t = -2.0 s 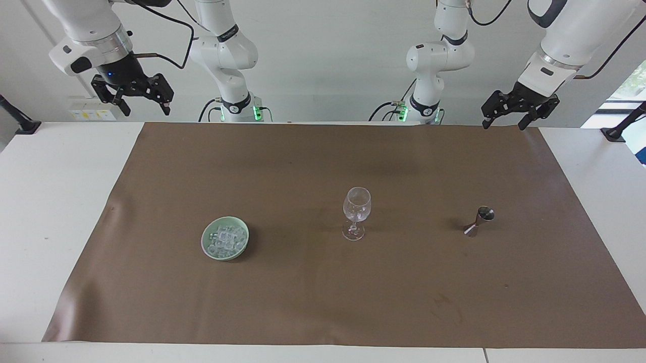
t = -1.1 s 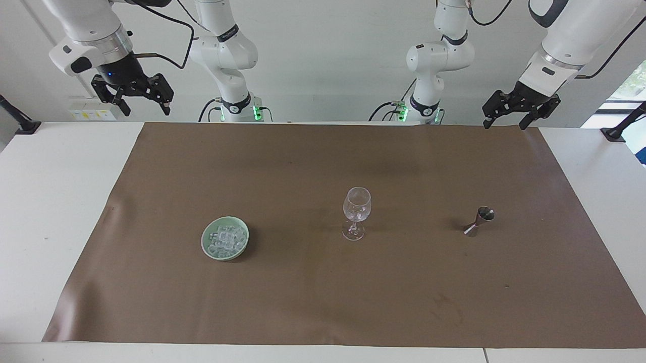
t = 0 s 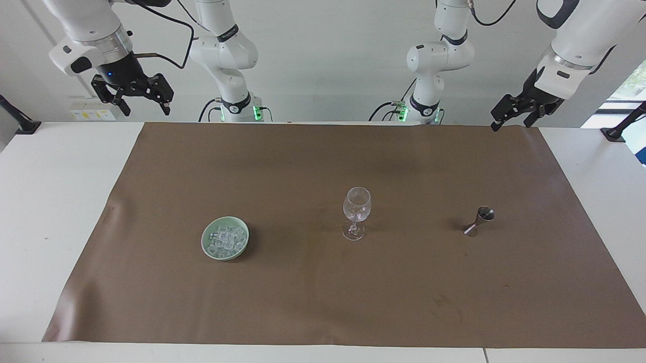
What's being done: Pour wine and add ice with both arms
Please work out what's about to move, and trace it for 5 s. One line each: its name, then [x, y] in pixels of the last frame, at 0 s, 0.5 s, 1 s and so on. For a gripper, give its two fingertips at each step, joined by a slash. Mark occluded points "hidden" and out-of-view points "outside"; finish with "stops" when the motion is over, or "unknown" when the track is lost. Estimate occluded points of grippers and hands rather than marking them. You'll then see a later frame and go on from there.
robot's left gripper: [496, 128]/[526, 125] [507, 140]/[525, 129] [529, 171]/[527, 152] [546, 198]/[529, 175] [542, 212]/[520, 188] [534, 213]/[511, 190] [511, 215]/[490, 194] [504, 221]/[481, 200] [497, 228]/[474, 208] [492, 232]/[468, 212] [489, 234]/[465, 214]

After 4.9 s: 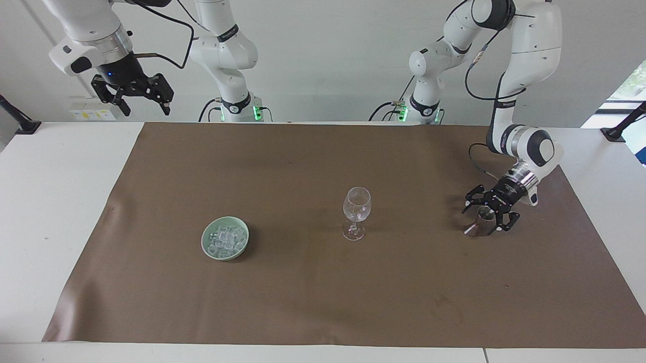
steel jigger: [479, 221] [479, 221] [479, 221] [479, 221] [479, 221] [479, 221] [477, 220] [467, 214] [451, 207] [429, 200] [406, 197]
robot's left gripper: [489, 234]/[465, 214] [488, 234]/[466, 216] [486, 233]/[468, 218] [482, 232]/[469, 222] [478, 230]/[472, 225] [478, 230]/[472, 225] [477, 230]/[471, 225] [466, 225]/[461, 220] [448, 217]/[443, 212] [427, 209]/[422, 204] [403, 207]/[398, 202]

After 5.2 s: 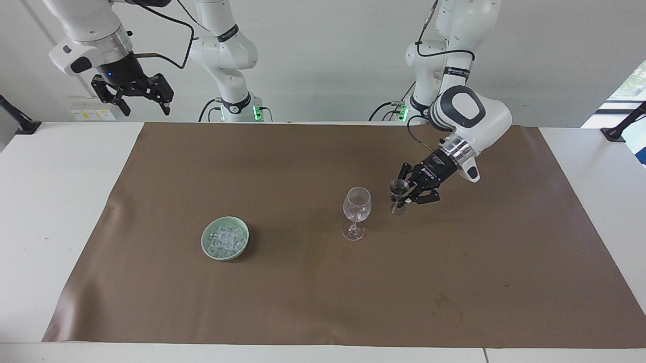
steel jigger: [399, 197] [392, 196] [389, 197] [386, 196] [383, 196] stops
robot's left gripper: [398, 207]/[393, 201] [391, 206]/[386, 201] [390, 206]/[386, 202] [386, 206]/[382, 201] [384, 205]/[380, 201] stops

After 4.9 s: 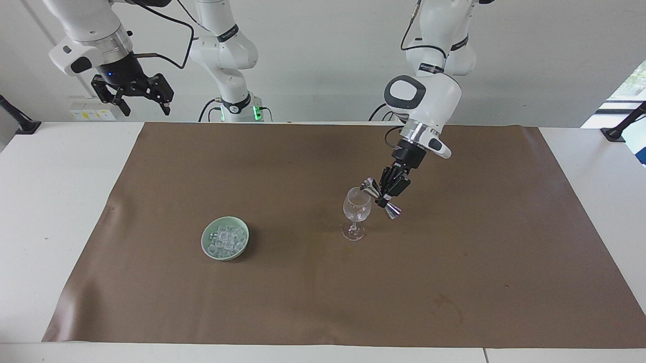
robot's right gripper: [129, 113]/[166, 113] [129, 113]/[166, 113] [129, 113]/[166, 113] [129, 114]/[166, 113] [124, 117]/[162, 117] [123, 118]/[162, 118] [130, 122]/[167, 122] [155, 146]/[190, 146] [182, 198]/[214, 199] [197, 216]/[228, 217] [198, 217]/[228, 218]

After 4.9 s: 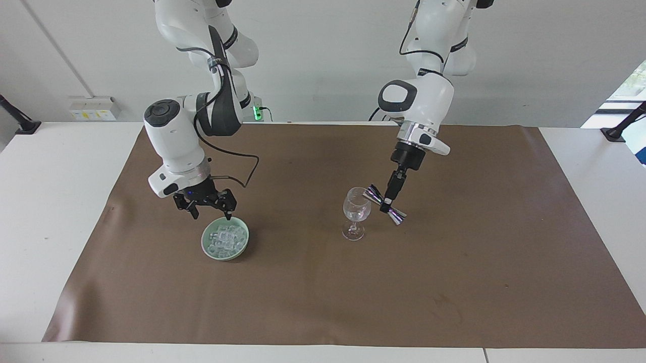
robot's right gripper: [198, 217]/[228, 218] [201, 226]/[231, 227] [209, 231]/[237, 232] [211, 233]/[234, 234] [212, 233]/[232, 234] [214, 234]/[232, 235] [217, 235]/[229, 235] [219, 235]/[226, 235] [219, 235]/[226, 236] [217, 237]/[224, 237] [213, 239]/[221, 239]

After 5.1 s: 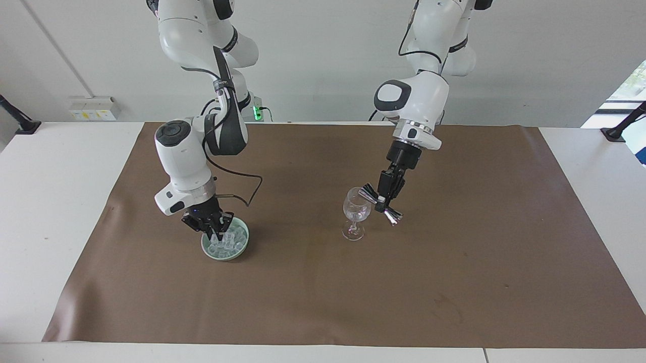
steel jigger: [381, 204] [382, 205] [390, 205] [403, 199] [423, 194] [461, 194] [484, 210] [488, 220] [487, 224] stops
clear ice cube: [214, 238] [204, 237] [211, 234] [234, 225] [280, 211] [317, 199] [345, 186] [356, 182] [355, 186] stops
robot's left gripper: [379, 211]/[381, 212] [380, 212]/[382, 212] [390, 212]/[391, 212] [400, 206]/[399, 204] [421, 203]/[418, 199] [463, 201]/[458, 196] [482, 221]/[476, 216] [485, 230]/[479, 225] stops
robot's right gripper: [213, 239]/[220, 239] [202, 237]/[210, 237] [208, 232]/[215, 232] [231, 223]/[238, 223] [279, 210]/[286, 211] [317, 198]/[324, 199] [344, 184]/[351, 184] [354, 181]/[362, 181] [353, 185]/[360, 185] [351, 189]/[359, 189] [352, 190]/[359, 190]

